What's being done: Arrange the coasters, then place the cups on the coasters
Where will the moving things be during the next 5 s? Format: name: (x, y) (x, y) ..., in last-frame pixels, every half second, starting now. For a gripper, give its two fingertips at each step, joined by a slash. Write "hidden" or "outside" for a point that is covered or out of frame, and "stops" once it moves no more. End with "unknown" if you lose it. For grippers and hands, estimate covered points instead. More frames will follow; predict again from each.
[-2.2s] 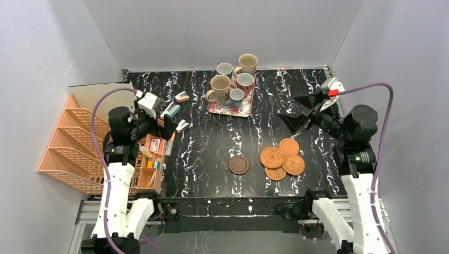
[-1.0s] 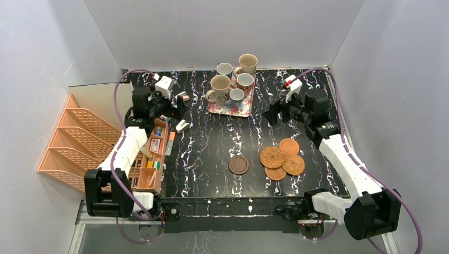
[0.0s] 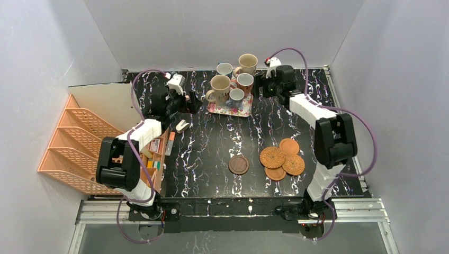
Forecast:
robot's left gripper: (187, 98)/(203, 102) (181, 93)/(198, 95) (181, 101)/(198, 101) (176, 95)/(194, 96) (180, 99)/(197, 98) (180, 101)/(196, 99) stops
robot's right gripper: (251, 91)/(266, 88) (246, 95)/(260, 94) (246, 101)/(259, 101) (247, 106)/(259, 105) (249, 103)/(261, 103) (250, 103)/(262, 102) (251, 102)/(262, 101) (252, 101)/(258, 101) (256, 99)/(261, 100) (255, 99)/(261, 99) (255, 99)/(257, 99)

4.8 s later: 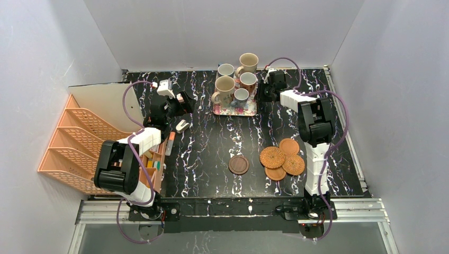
floral tray: (236, 93) (236, 93) (244, 95) (253, 96) (269, 95) stops
large patterned beige mug: (224, 91) (224, 91) (236, 93) (246, 95) (261, 94) stops
tall beige mug: (248, 65) (248, 65) (253, 66) (263, 67) (281, 67) stops
blue cup with white inside: (226, 72) (226, 72) (233, 76) (242, 76) (259, 75) (261, 75) (261, 75) (261, 75) (261, 75) hidden (261, 75)
reddish-brown cup with white inside: (248, 82) (248, 82) (256, 83) (266, 83) (282, 84) stops
small grey cup: (241, 97) (241, 97) (253, 99) (263, 100) (278, 100) (280, 100) (280, 100) hidden hidden hidden hidden
robot's left gripper: (179, 102)/(195, 100) (179, 103)/(195, 100) (179, 102)/(195, 99) (178, 101)/(195, 99) (178, 102)/(195, 99) (178, 102)/(194, 99) (175, 99)/(192, 97) (169, 91)/(189, 98) (176, 118)/(191, 131) (175, 125)/(190, 140) (175, 132)/(190, 147)
robot's right gripper: (256, 99)/(260, 99) (256, 99)/(257, 99) (265, 99)/(266, 99) (275, 100)/(276, 100) (291, 101)/(292, 102) (294, 98)/(302, 103) (287, 70)/(305, 73) (263, 88)/(282, 78) (252, 129)/(262, 114) (243, 111)/(257, 100) (240, 101)/(257, 94)

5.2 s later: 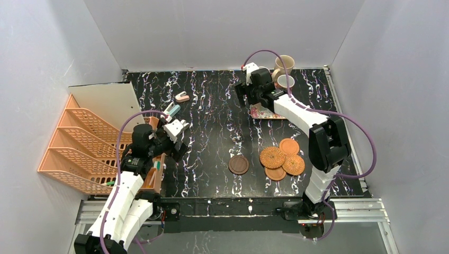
robot's right gripper: (241, 101)/(257, 94) (245, 108)/(260, 100) (244, 117)/(257, 107) (248, 117)/(260, 109) (250, 118)/(261, 109) (253, 122)/(264, 111) (256, 115)/(267, 105) (263, 124)/(272, 113) (269, 116)/(273, 111) (263, 121)/(271, 107) (244, 164)/(244, 145)

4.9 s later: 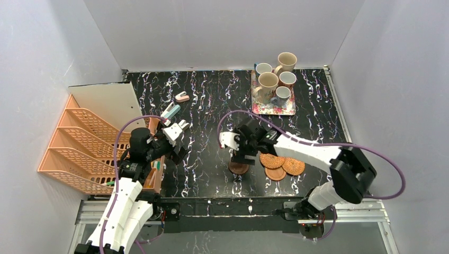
dark brown wooden coaster: (239, 165) (234, 158) (226, 146) (223, 142) stops
woven rattan coaster: (272, 157) (272, 157) (272, 157) (272, 157) (272, 157) (272, 157) (271, 153) (269, 144) (267, 136) (266, 131) hidden
robot's right gripper: (243, 159)/(245, 139) (235, 160)/(237, 141) (221, 135)/(228, 118) (224, 123)/(236, 108) (244, 137)/(256, 120) (266, 157)/(275, 139) (270, 151)/(278, 135) (266, 128)/(276, 113) (268, 122)/(280, 105) (270, 133)/(280, 116) (266, 127)/(275, 112)

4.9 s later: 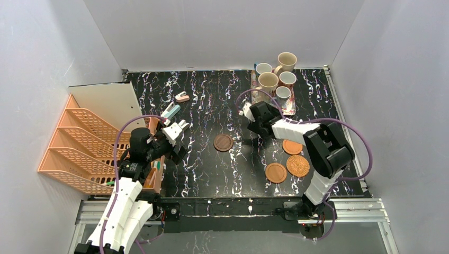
dark brown wooden coaster: (223, 142) (223, 142) (223, 142) (223, 142) (223, 142) (223, 142) (234, 140) (241, 139) stops
robot's right gripper: (268, 129)/(277, 113) (242, 126)/(249, 110) (221, 118)/(228, 102) (215, 122)/(223, 106) (227, 139)/(235, 123) (228, 138)/(235, 122) (243, 134)/(252, 119) (267, 138)/(276, 120) (279, 160)/(286, 142) (275, 172)/(280, 154) (267, 162)/(273, 145)

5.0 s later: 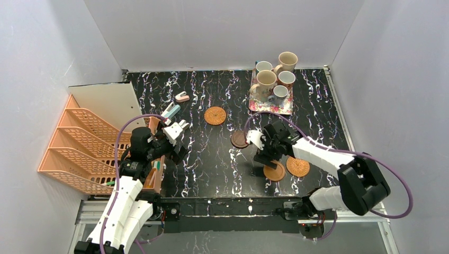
dark brown wooden coaster: (241, 139) (241, 139) (241, 139) (241, 139) hidden (241, 139) (241, 139) (241, 139) (241, 139) (245, 144) (252, 152)
smooth light wooden coaster: (274, 171) (264, 153) (263, 149) (260, 152) (246, 165) (227, 168) (218, 162) (215, 159) stops
robot's right gripper: (268, 164)/(274, 146) (259, 144)/(266, 127) (261, 143)/(269, 126) (259, 157)/(262, 139) (241, 170)/(239, 151) (217, 166)/(217, 146) (210, 153)/(213, 134) (205, 134)/(214, 118) (224, 127)/(234, 111) (240, 138)/(248, 122) (253, 153)/(258, 135)

